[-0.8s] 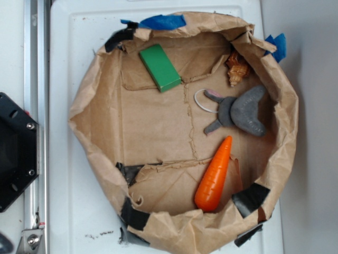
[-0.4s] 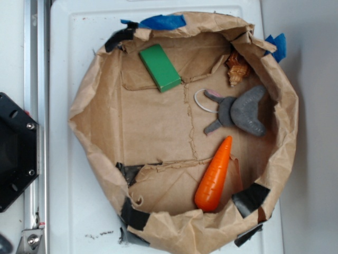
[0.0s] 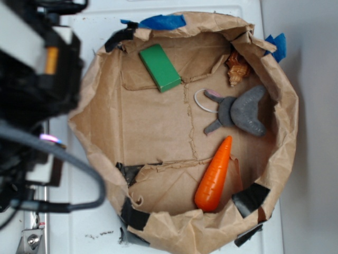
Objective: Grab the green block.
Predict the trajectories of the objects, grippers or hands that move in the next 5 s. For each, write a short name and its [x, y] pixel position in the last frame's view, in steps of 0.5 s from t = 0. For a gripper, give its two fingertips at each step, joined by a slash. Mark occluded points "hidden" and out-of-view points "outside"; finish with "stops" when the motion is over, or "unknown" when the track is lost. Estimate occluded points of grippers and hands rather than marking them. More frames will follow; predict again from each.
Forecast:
robot's right gripper: [72, 80]/[58, 161] [141, 81]/[123, 143] [168, 80]/[146, 129] [169, 73]/[141, 115] [159, 54]/[128, 94] [174, 42]/[142, 81] [174, 43]/[143, 82] [184, 53]/[151, 89] [187, 72]/[152, 103] [179, 72]/[144, 102] [187, 67]/[151, 96]

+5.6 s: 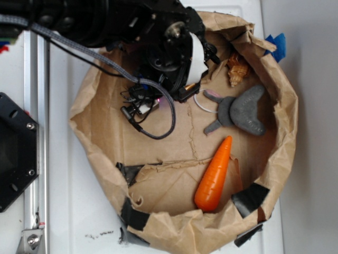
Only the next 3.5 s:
green block: hidden hidden [160, 68] [158, 69] [156, 71] [158, 77] [163, 86] [153, 72]
robot's right gripper: [191, 86]/[155, 111] [193, 85]/[157, 109] [183, 66]/[148, 92] [172, 58]/[137, 83] [167, 61]/[141, 80] [166, 61]/[141, 80] [169, 71]/[149, 102] [144, 58]/[146, 104]

